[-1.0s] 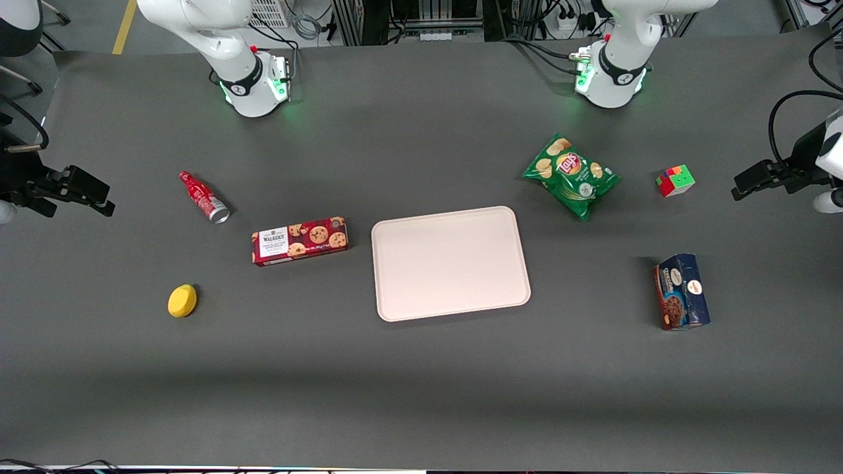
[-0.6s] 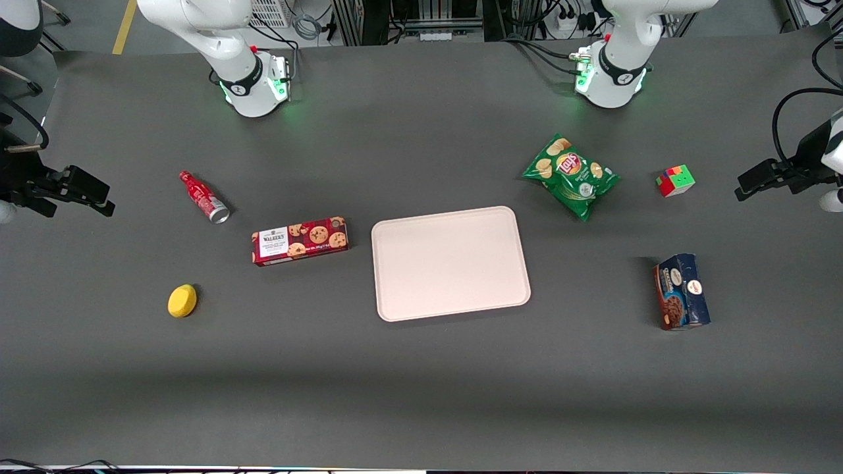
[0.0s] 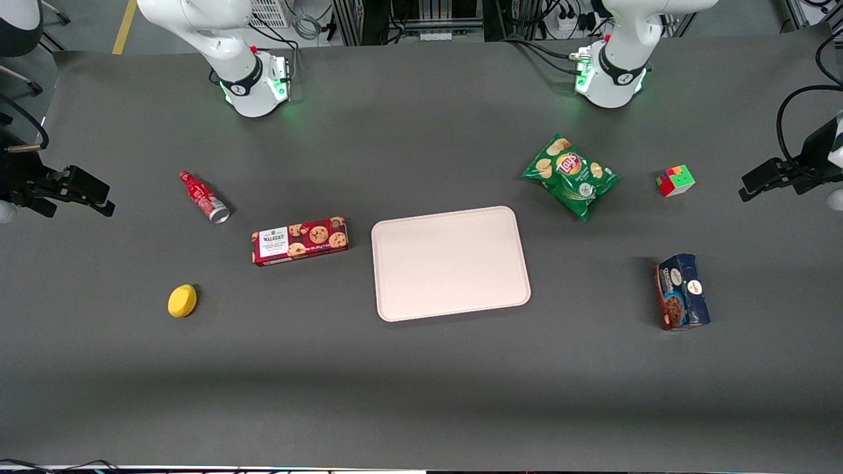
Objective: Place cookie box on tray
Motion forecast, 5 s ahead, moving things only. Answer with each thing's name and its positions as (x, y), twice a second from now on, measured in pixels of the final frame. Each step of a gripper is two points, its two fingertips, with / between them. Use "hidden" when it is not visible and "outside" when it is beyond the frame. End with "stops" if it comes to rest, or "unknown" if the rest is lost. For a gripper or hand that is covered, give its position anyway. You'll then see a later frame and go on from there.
blue cookie box: (681, 291) (681, 291) (681, 291) (681, 291) (681, 291) (681, 291) (681, 291) (685, 279) (660, 228) (557, 224) (520, 255)
right gripper: (739, 191)/(743, 201) (743, 191)/(747, 201) (761, 191)/(767, 201) (721, 234)/(724, 246) (685, 270)/(687, 280) (666, 284)/(667, 297) (670, 281)/(672, 299) (679, 268)/(682, 287) (654, 215)/(658, 234) (552, 216)/(555, 234) (514, 246)/(517, 262)

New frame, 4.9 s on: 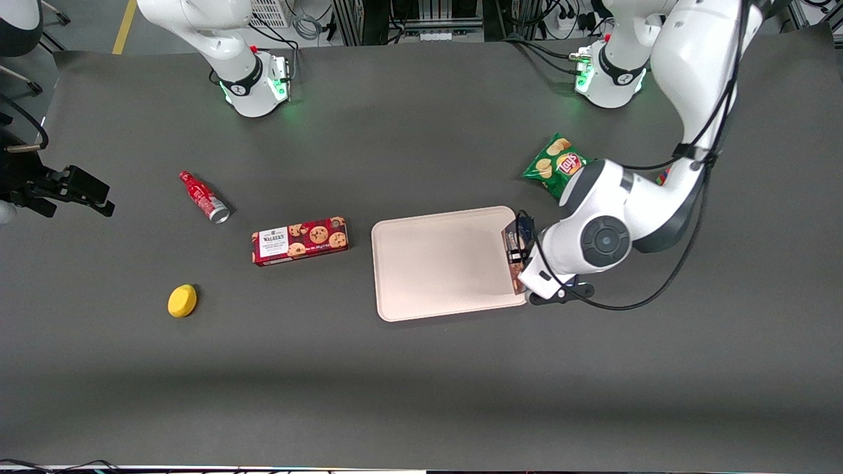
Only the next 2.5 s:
right gripper: (516, 246)/(519, 262) (504, 246)/(507, 262) (516, 253)/(518, 265) (617, 206)/(621, 219) (669, 182)/(673, 196) (690, 174)/(694, 188)

